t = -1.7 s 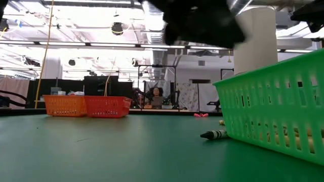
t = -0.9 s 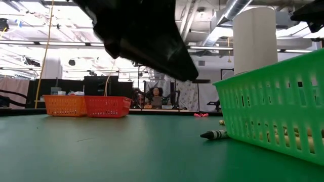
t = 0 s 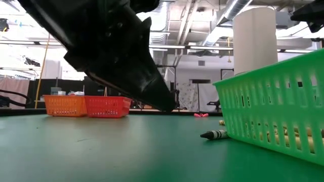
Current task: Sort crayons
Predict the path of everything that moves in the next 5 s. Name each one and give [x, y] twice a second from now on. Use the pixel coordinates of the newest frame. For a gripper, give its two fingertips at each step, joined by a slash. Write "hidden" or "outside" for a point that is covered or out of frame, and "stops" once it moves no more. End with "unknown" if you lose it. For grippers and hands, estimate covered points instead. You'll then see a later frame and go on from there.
black crayon: [218, 134] [218, 134] hidden hidden hidden [219, 133] [208, 115] [176, 81] [136, 44] [114, 56] [93, 68]
robot's left gripper: [170, 101]/[176, 101] [173, 99]/[180, 99] [193, 104]/[206, 106] [202, 113]/[217, 116] [202, 137]/[218, 142] [202, 145]/[203, 145] [200, 123]/[201, 123] [164, 66]/[164, 66] [129, 39]/[129, 39] [110, 36]/[110, 36] [82, 53]/[83, 53]

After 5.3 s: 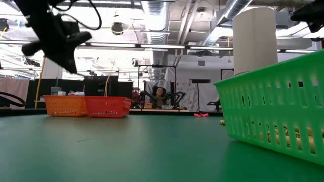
robot's left gripper: [76, 71]/[77, 71] [70, 82]/[73, 82] [101, 68]/[107, 65] [165, 20]/[166, 11] [233, 22]/[236, 13] [254, 54]/[256, 50] [248, 95]/[249, 95] [238, 107]/[236, 109] [235, 108]/[232, 110] [231, 111]/[228, 113] [235, 127]/[232, 130]

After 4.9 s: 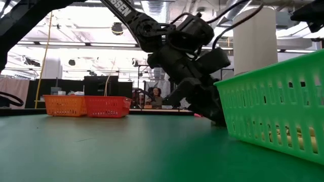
yellow crayon: [228, 123] [228, 123] [229, 123] [227, 118] [232, 94] [265, 41] hidden [296, 37] hidden hidden hidden
robot's left gripper: [232, 123]/[229, 126] [229, 133]/[229, 134] [225, 137]/[225, 137] [232, 122]/[232, 122] [234, 94]/[234, 94] [262, 44]/[262, 44] outside outside outside outside [278, 36]/[291, 32]

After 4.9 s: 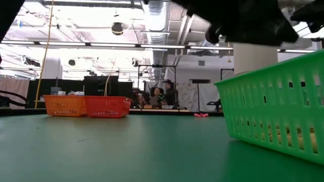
robot's left gripper: [283, 42]/[296, 39] [258, 55]/[266, 53] [260, 62]/[264, 62] [263, 95]/[268, 97] [246, 120]/[251, 121] [250, 104]/[254, 104] [262, 100]/[265, 100] [257, 122]/[260, 124] [252, 135]/[252, 135] [248, 130]/[249, 130] [247, 97]/[247, 97]

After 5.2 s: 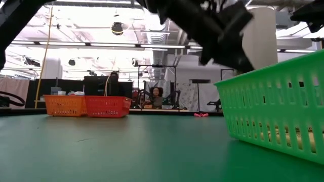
robot's left gripper: [251, 74]/[251, 74] outside outside outside [316, 38]/[323, 37] outside outside outside outside outside outside
robot's right gripper: [294, 16]/[292, 19] [294, 16]/[292, 19] [294, 16]/[292, 19] [294, 16]/[292, 19] [294, 16]/[292, 19] [295, 14]/[293, 17] [294, 10]/[292, 13] outside outside outside/[281, 1] [281, 5]/[277, 10]

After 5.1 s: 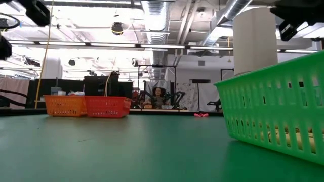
robot's left gripper: outside outside outside outside outside outside outside [42, 25]/[27, 16] [48, 32]/[35, 25] [51, 34]/[39, 26] [51, 34]/[39, 26]
robot's right gripper: [276, 7]/[273, 12] outside/[270, 0] outside [269, 8]/[265, 13] [265, 42]/[261, 45] [265, 43]/[261, 47] stops

